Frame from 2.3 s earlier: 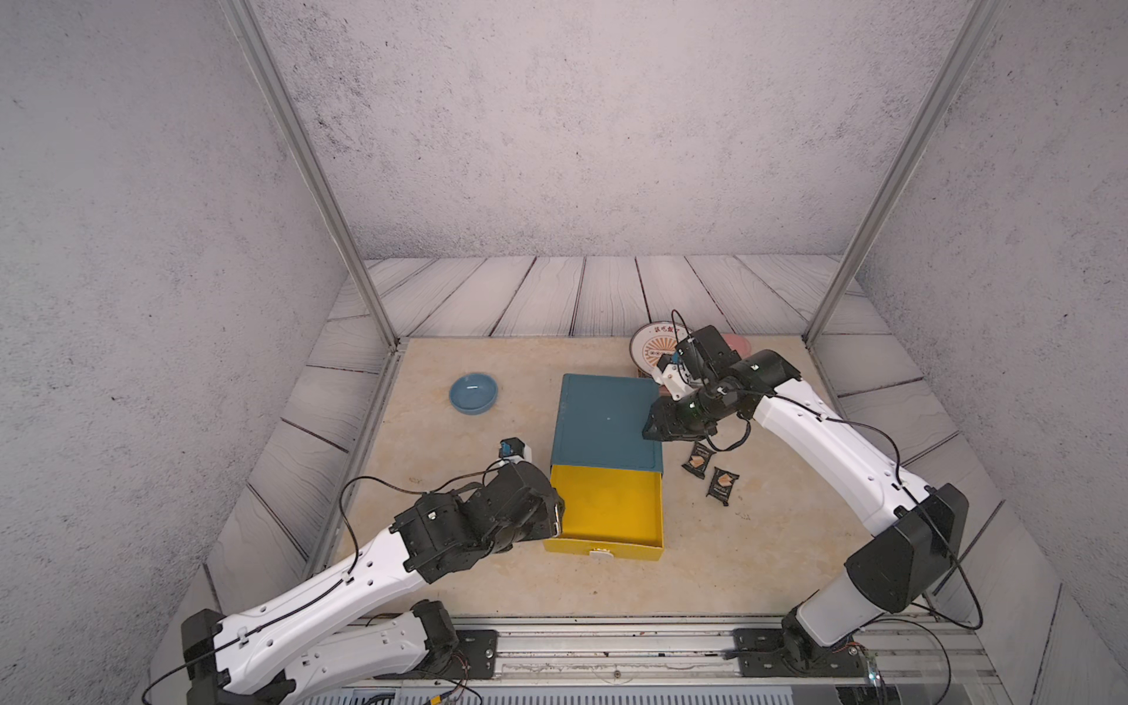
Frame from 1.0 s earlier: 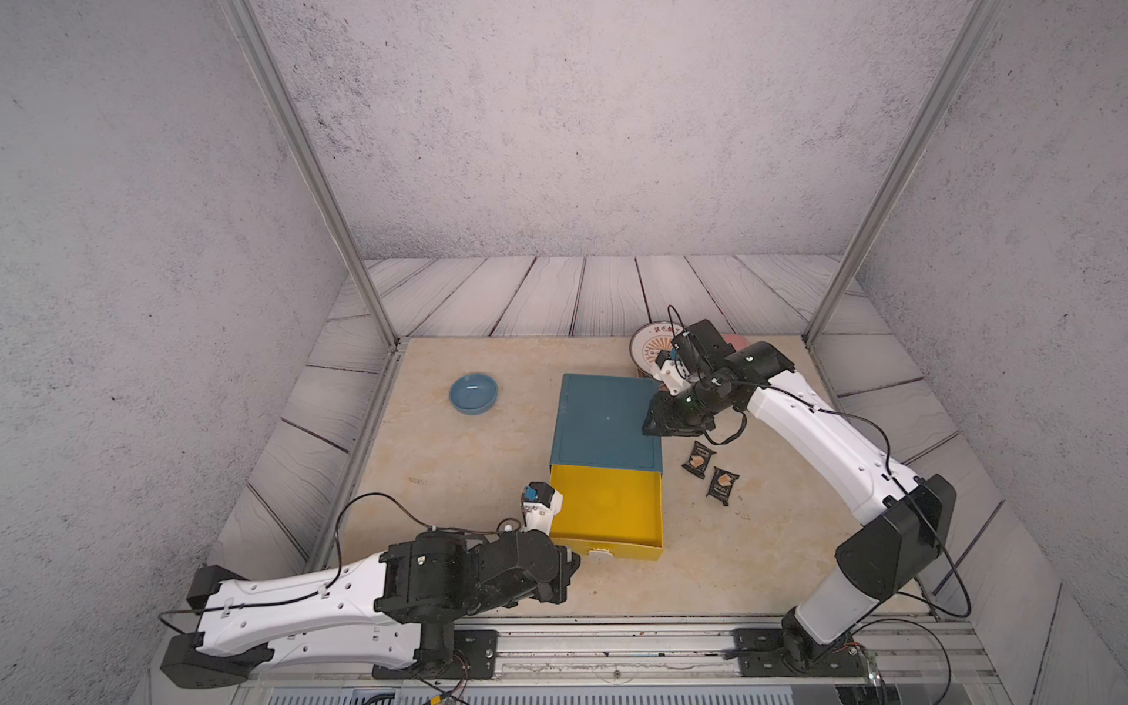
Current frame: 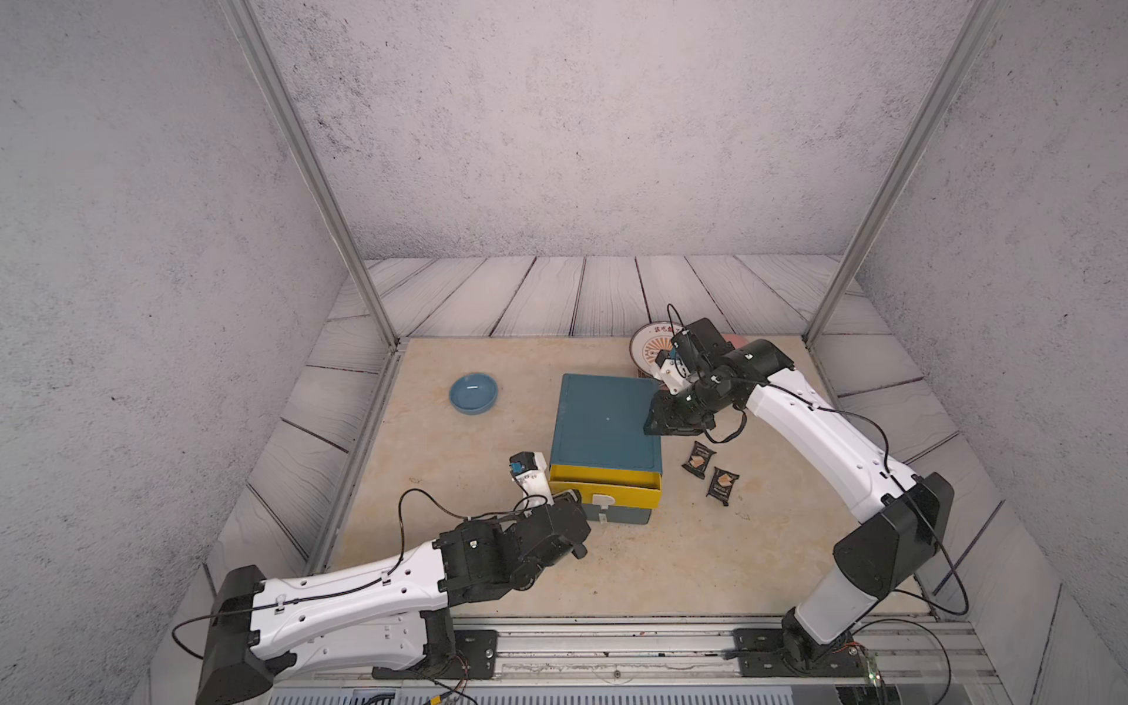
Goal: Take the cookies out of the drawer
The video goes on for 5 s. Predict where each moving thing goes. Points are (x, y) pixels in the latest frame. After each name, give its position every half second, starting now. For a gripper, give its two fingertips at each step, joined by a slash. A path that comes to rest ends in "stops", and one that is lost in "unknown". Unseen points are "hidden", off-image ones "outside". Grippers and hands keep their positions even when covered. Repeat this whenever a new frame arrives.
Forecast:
yellow drawer: (606, 455) (607, 439) (602, 437) (601, 437) (601, 437) (598, 437) stops
teal drawer: (604, 476) (604, 476) (600, 476) (599, 476) (599, 476) (597, 476) (591, 476) (590, 493) (590, 509) (590, 520) (590, 526)
robot's left gripper: (576, 495)/(577, 494) (585, 489)/(592, 486) (590, 533)/(611, 523) (588, 524)/(602, 510) (588, 518)/(601, 505) (599, 508)/(605, 502) (594, 508)/(594, 508) (600, 542)/(601, 541) (600, 565)/(601, 564) (598, 576)/(599, 575) (597, 580)/(598, 579)

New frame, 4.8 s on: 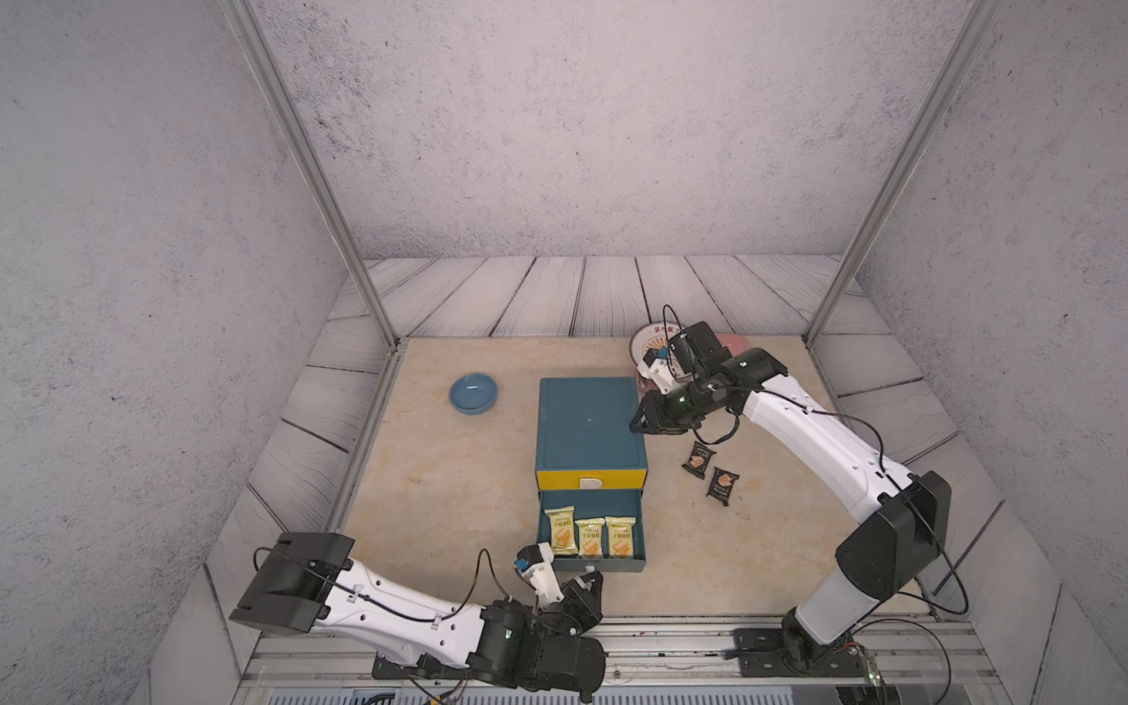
teal drawer: (590, 525) (590, 527) (590, 529) (590, 529) (590, 529) (590, 529) (591, 529) (595, 527) (607, 521) (610, 513) (608, 508)
robot's left gripper: (597, 577)/(598, 576) (597, 580)/(598, 579) (586, 589)/(609, 571) (566, 568)/(599, 552) (516, 535)/(559, 528) (525, 541)/(562, 543) (526, 547)/(554, 550) (542, 548)/(557, 549) (559, 546)/(569, 546) stops
robot's right gripper: (631, 433)/(641, 433) (631, 433)/(641, 433) (630, 433)/(642, 432) (627, 431)/(645, 431) (635, 416)/(658, 415) (641, 410)/(664, 410) (606, 517)/(632, 513) (589, 540)/(616, 535) (601, 544)/(628, 539) (599, 533)/(626, 527) (595, 524)/(628, 517)

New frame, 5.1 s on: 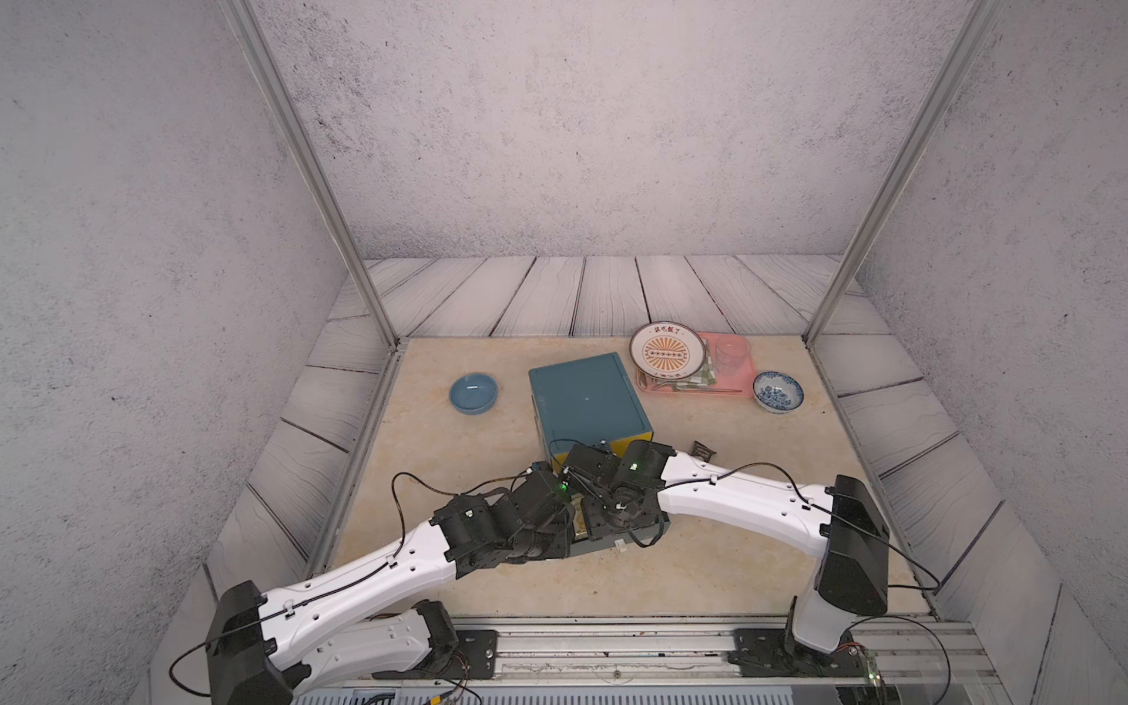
teal drawer cabinet: (590, 427) (589, 425) (583, 419) (579, 416) (577, 411) (578, 406) (578, 404) (578, 404) (578, 407) (579, 407) (593, 408)
yellow drawer: (590, 418) (589, 416) (583, 411) (579, 407) (577, 403) (578, 398) (578, 395) (578, 395) (578, 397) (579, 397) (593, 398)
teal drawer: (608, 508) (606, 506) (603, 501) (599, 497) (596, 492) (596, 486) stops
yellow cookie packet: (578, 518) (576, 518) (573, 513) (569, 508) (565, 502) (564, 495) (564, 491) (568, 490) (573, 492) stops
robot's left gripper: (562, 540)/(570, 539) (563, 538)/(566, 538) (562, 535)/(564, 535) (561, 533)/(563, 532) (561, 535)/(563, 535) (566, 537)/(567, 537) (557, 529)/(559, 529) (545, 521)/(559, 519) (548, 517)/(567, 515) (559, 513)/(569, 512) (560, 512)/(563, 512)
robot's right gripper: (595, 526)/(628, 518) (591, 527)/(623, 519) (587, 523)/(618, 515) (585, 517)/(613, 511) (582, 514)/(613, 507) (581, 505)/(603, 501) (587, 501)/(603, 498) (594, 500)/(607, 497) (600, 497)/(613, 495) (605, 488)/(618, 486) (611, 476)/(621, 475)

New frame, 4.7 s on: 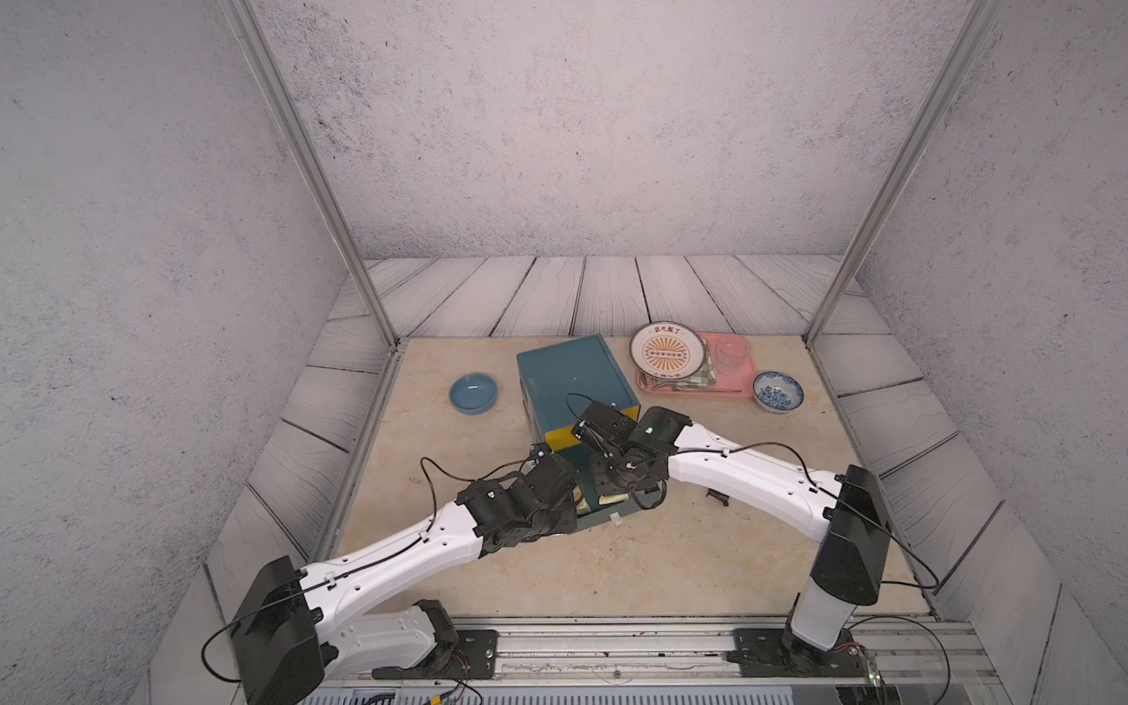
teal drawer cabinet: (580, 407) (601, 409) stops
yellow drawer: (580, 397) (601, 398) stops
robot's right gripper: (605, 482)/(618, 480) (613, 474)/(623, 473) (621, 465)/(622, 465) (612, 481)/(620, 479) (600, 472)/(609, 471) (613, 489)/(626, 488) (612, 488)/(625, 487) (616, 514)/(630, 513) (614, 502)/(627, 501) (611, 496)/(626, 495) (613, 491)/(628, 490)

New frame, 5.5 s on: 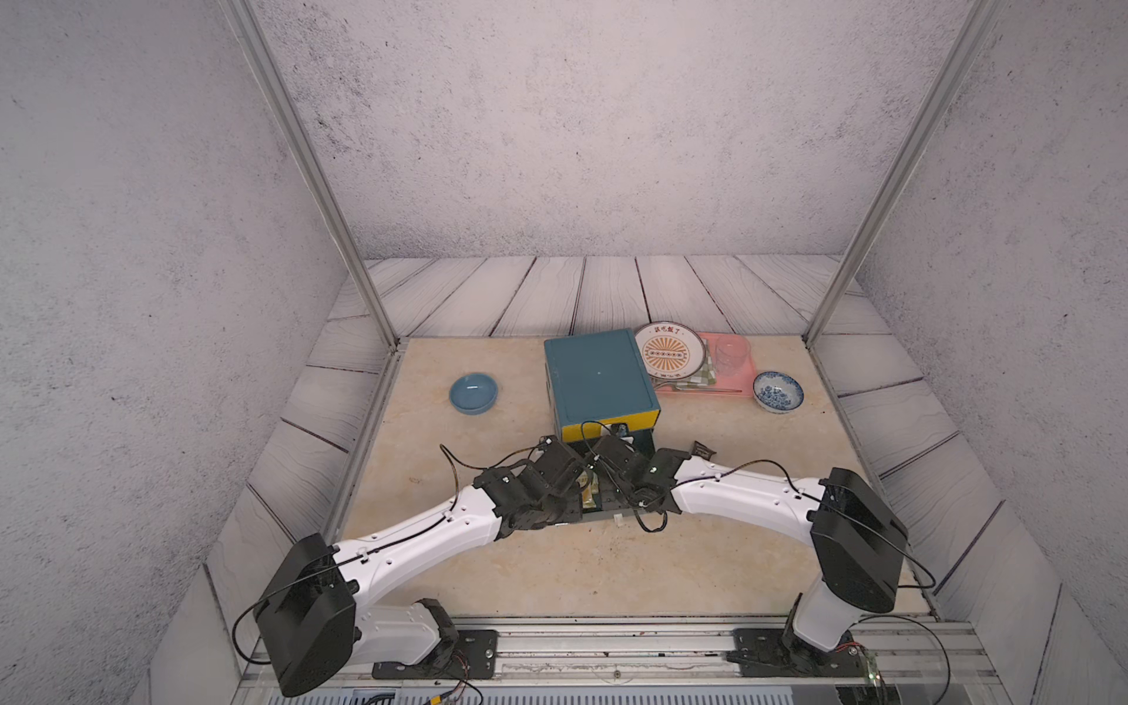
yellow cookie packet: (598, 474) (599, 474) (599, 474) (601, 474) (601, 472) (603, 460) (612, 464) (666, 443) (708, 444) (741, 460) (758, 468)
robot's right gripper: (617, 487)/(617, 487) (622, 479)/(623, 479) (609, 482)/(626, 482) (608, 484)/(622, 484) (613, 482)/(613, 482) (611, 469)/(612, 469) (622, 474)/(622, 474) (668, 458)/(668, 459) (730, 449)/(731, 449) (764, 483)/(764, 483) (758, 469)/(762, 473)

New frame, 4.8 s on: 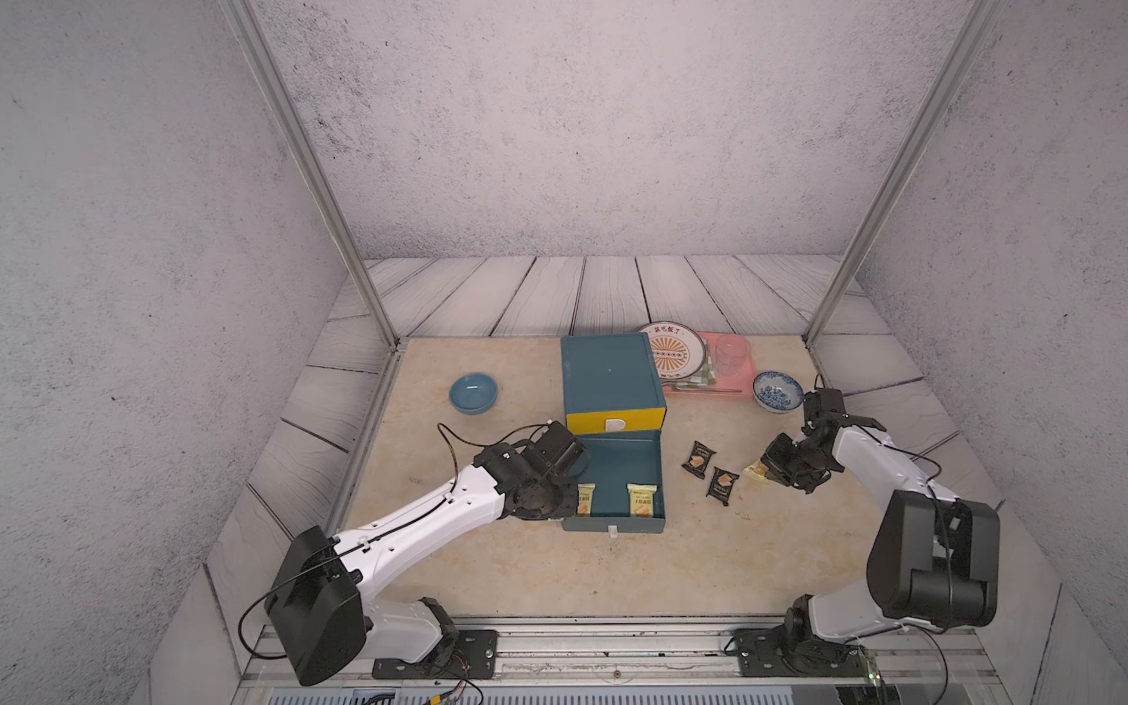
robot's right gripper: (766, 475)/(766, 476) (751, 444)/(766, 460) (661, 464)/(681, 470) (645, 490)/(646, 490) (654, 486)/(655, 486) (643, 480)/(644, 480) (624, 476)/(635, 476) (622, 477)/(648, 476) (619, 485)/(649, 483) (624, 489)/(647, 487) (628, 484)/(646, 482)

